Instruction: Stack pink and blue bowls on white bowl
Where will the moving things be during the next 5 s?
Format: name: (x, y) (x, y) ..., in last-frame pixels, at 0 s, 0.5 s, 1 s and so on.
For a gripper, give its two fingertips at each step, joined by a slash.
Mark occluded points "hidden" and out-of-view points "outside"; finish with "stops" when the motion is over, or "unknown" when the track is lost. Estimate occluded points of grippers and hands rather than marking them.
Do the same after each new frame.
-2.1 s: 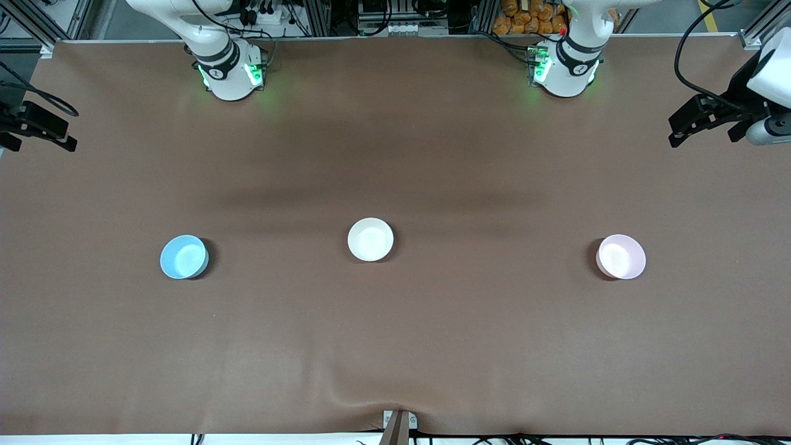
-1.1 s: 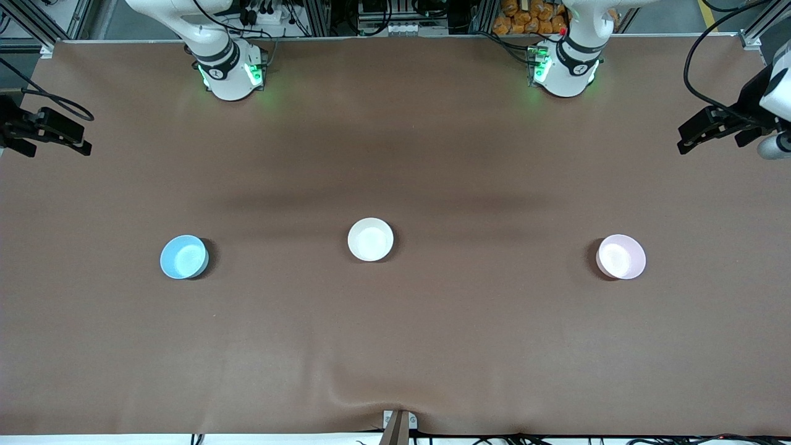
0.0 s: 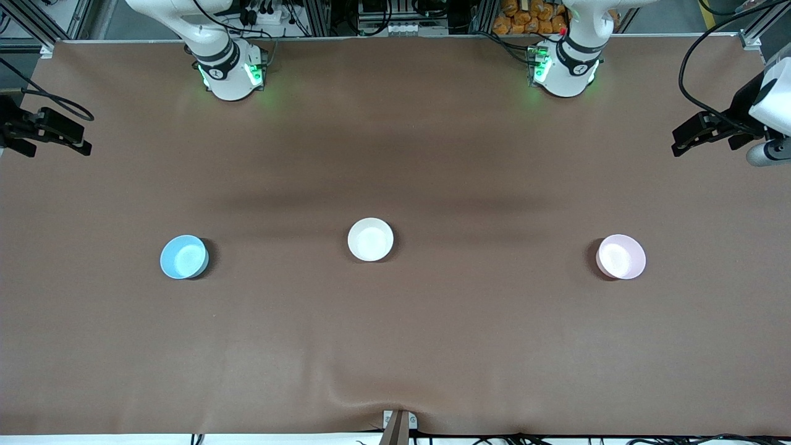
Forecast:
robot's left gripper: (676, 152)/(728, 145) (674, 152)/(726, 145) (675, 163)/(724, 155) (672, 184)/(719, 176) (675, 205)/(719, 197) (665, 233)/(702, 223) (654, 252)/(687, 243) (633, 258)/(663, 251) (632, 257)/(659, 254) (631, 258)/(652, 255) (635, 256)/(639, 256)

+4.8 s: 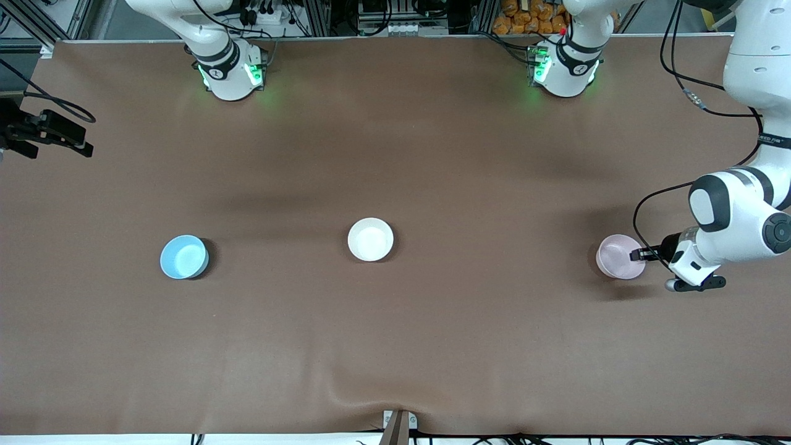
pink bowl: (620, 257) (619, 257) (617, 258) (614, 262) (589, 258) (546, 248) (492, 236) (437, 223) (404, 225) (384, 231) (372, 237)
robot's left gripper: (632, 257)/(646, 256) (637, 256)/(637, 256) (636, 257)/(637, 257) (633, 261)/(634, 261) (619, 258)/(620, 258) (566, 248)/(567, 247) (509, 232)/(510, 232) (452, 212)/(453, 212) (422, 212)/(423, 212) (405, 225)/(405, 225) (388, 228)/(389, 227)
robot's right gripper: (39, 153)/(89, 152) (39, 153)/(89, 152) (39, 153)/(89, 152) (39, 154)/(89, 152) (42, 154)/(92, 153) (43, 155)/(94, 154) (42, 155)/(92, 154) (48, 163)/(97, 162) (59, 188)/(105, 189) (96, 222)/(137, 219) (149, 252)/(182, 240)

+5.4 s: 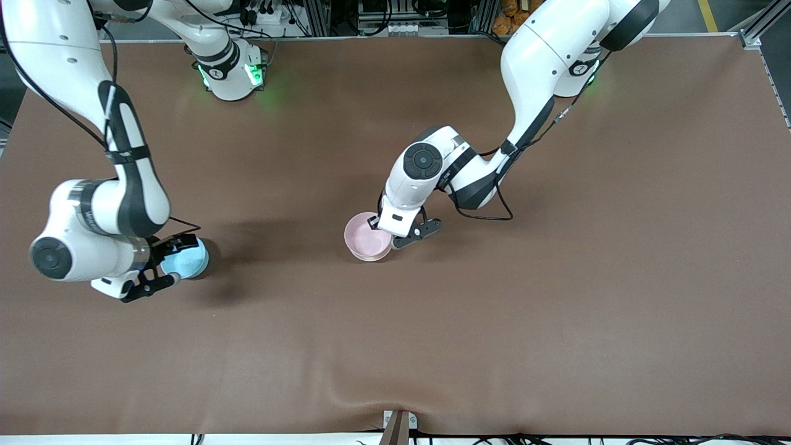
blue bowl: (184, 257) (184, 257) (184, 257) (184, 257) (188, 254) (207, 241) (225, 227) (261, 228) (323, 234) (349, 236) (363, 237)
robot's left gripper: (385, 225)/(386, 225) (380, 227)/(390, 222) (381, 239)/(411, 224) (446, 249)/(483, 234) (490, 245)/(531, 232) (546, 230)/(592, 221) (602, 211)/(651, 204) (631, 201)/(682, 195) (632, 199)/(683, 194) (647, 199)/(698, 196) (658, 193)/(710, 189)
robot's right gripper: (164, 255)/(196, 243) (172, 256)/(201, 241) (160, 263)/(189, 246) (153, 272)/(179, 252) (169, 267)/(182, 257) (188, 255)/(189, 254) (213, 242)/(213, 242) (245, 240)/(245, 240) (303, 243)/(304, 243) (344, 235)/(345, 235) (343, 237)/(343, 237)

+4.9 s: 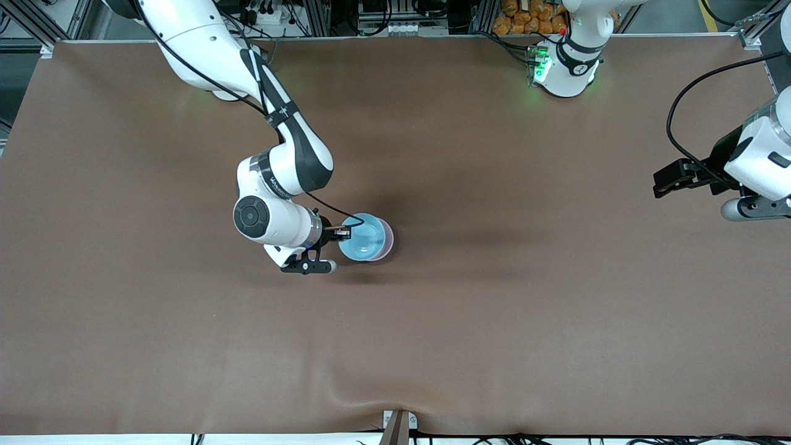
robot's left gripper: (658, 193)/(710, 189) (655, 191)/(707, 188) (662, 187)/(715, 183) (667, 174)/(721, 172) (671, 152)/(723, 150) (676, 138)/(729, 135) (685, 139)/(737, 135) stops
robot's right gripper: (342, 237)/(343, 237) (346, 236)/(347, 236) (339, 236)/(356, 236) (278, 245)/(311, 248) (148, 223)/(186, 225) (64, 181)/(104, 181) (37, 162)/(83, 163) (26, 145)/(74, 148) (28, 146)/(76, 148) stops

